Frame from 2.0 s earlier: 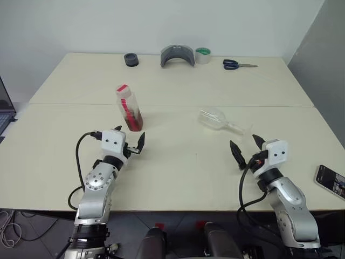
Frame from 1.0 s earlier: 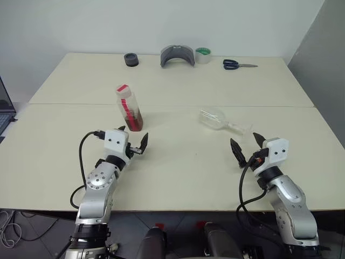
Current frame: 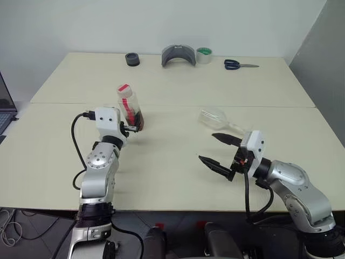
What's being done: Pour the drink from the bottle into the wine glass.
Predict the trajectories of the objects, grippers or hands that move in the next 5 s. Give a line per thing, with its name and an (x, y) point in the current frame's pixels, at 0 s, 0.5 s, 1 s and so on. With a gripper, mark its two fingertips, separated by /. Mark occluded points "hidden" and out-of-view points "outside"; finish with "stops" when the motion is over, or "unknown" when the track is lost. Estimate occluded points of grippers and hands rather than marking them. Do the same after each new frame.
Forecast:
clear bottle with red-brown drink: (130, 110) (130, 110) (130, 110) (139, 111) (163, 118) (193, 133) (196, 137) (198, 138) (199, 140) stops
translucent bottle cap with red stripe: (123, 90) (123, 90) (124, 90) (134, 91) (161, 99) (196, 115) (199, 120) (201, 121) (202, 122) stops
left gripper: (114, 108)/(139, 111) (117, 99)/(142, 101) (121, 96)/(142, 98) (132, 99)/(147, 100) (159, 104)/(172, 110) (197, 116)/(205, 132) (198, 121)/(206, 137) (200, 123)/(209, 139) (202, 124)/(210, 141) stops
right gripper: (198, 156)/(212, 134) (196, 155)/(209, 132) (195, 153)/(208, 131) (197, 152)/(209, 130) (198, 145)/(213, 123) (192, 129)/(210, 107) (187, 122)/(205, 103) (193, 128)/(205, 108) (204, 131)/(213, 112) (191, 124)/(207, 109) (197, 124)/(211, 110)

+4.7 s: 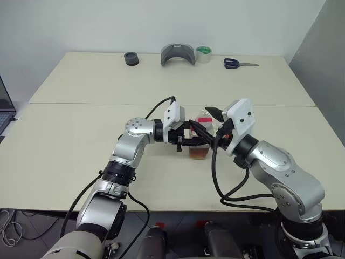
right gripper: (189, 120)/(205, 108) (203, 127)/(215, 112) (216, 134)/(225, 115) (194, 125)/(212, 112) (192, 121)/(208, 111) (191, 119)/(203, 110) (197, 126)/(207, 111) (203, 133)/(213, 113) (201, 130)/(213, 111) (199, 127)/(213, 109) (198, 125)/(213, 108)

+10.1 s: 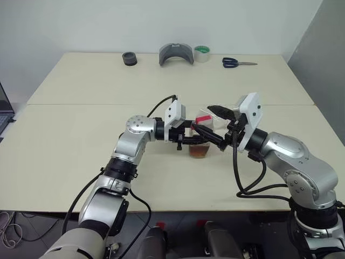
clear bottle with red-brown drink: (200, 138) (200, 138) (200, 138) (200, 139) (201, 138) (203, 138) (203, 139) (202, 139) (199, 136) (189, 126) (154, 112)
translucent bottle cap with red stripe: (203, 120) (203, 120) (203, 121) (204, 121) (205, 121) (206, 121) (207, 119) (213, 113) (248, 140) (267, 159) hidden
left gripper: (202, 122)/(211, 139) (202, 122)/(211, 139) (202, 122)/(211, 139) (203, 123)/(212, 140) (204, 123)/(213, 140) (205, 122)/(215, 140) (205, 123)/(215, 141) (205, 124)/(214, 140) (201, 121)/(210, 137) (189, 111)/(200, 124) (150, 99)/(163, 106)
right gripper: (192, 124)/(207, 107) (191, 122)/(207, 106) (190, 124)/(205, 107) (192, 125)/(205, 111) (195, 126)/(205, 112) (196, 127)/(204, 112) (196, 125)/(206, 110) (201, 118)/(214, 104) (238, 141)/(252, 134) (257, 157)/(277, 149) (222, 148)/(240, 133)

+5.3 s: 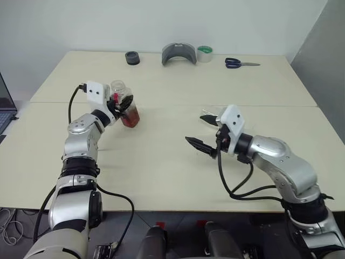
clear bottle with red-brown drink: (125, 105) (122, 104) (121, 104) (121, 104) (121, 104) (121, 104) (121, 104) (121, 104) (120, 105) (119, 105) (118, 106)
clear wine glass: (221, 121) (221, 121) (221, 121) (221, 121) (221, 121) (221, 119) (223, 108) (225, 97) (220, 102) (209, 106) (197, 106)
left gripper: (117, 92)/(133, 96) (113, 95)/(132, 98) (111, 105)/(134, 110) (119, 120)/(140, 130) (163, 132)/(178, 147) (180, 127)/(193, 146) (178, 129)/(191, 148) (177, 132)/(189, 150) (169, 130)/(181, 146) (163, 125)/(176, 140) (155, 118)/(170, 133)
right gripper: (185, 137)/(200, 117) (174, 137)/(189, 117) (180, 138)/(196, 119) (199, 141)/(216, 123) (219, 137)/(240, 121) (224, 133)/(240, 118) (225, 121)/(236, 112) (227, 109)/(232, 107) (221, 113)/(225, 112) (208, 118)/(214, 116) (194, 117)/(201, 116)

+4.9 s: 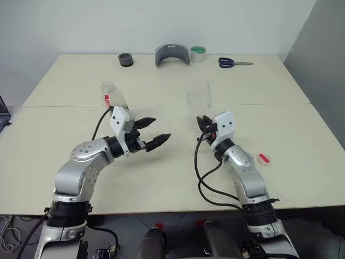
clear wine glass: (200, 106) (187, 106) (189, 110) (182, 103) (180, 108) stops
left gripper: (156, 119)/(171, 134) (149, 115)/(166, 129) (148, 112)/(165, 126) (142, 113)/(160, 127) (134, 114)/(153, 127) (128, 119)/(147, 132) (123, 130)/(143, 140) (116, 130)/(136, 138) (113, 119)/(133, 127) (110, 108)/(131, 116) (109, 103)/(130, 112)
right gripper: (197, 117)/(204, 115) (184, 117)/(191, 116) (184, 121)/(192, 120) (178, 114)/(185, 113) (176, 118)/(183, 117) (178, 126)/(187, 122) (184, 145)/(197, 133) (183, 158)/(196, 140) (178, 158)/(191, 138) (173, 159)/(186, 137) (171, 159)/(184, 137)

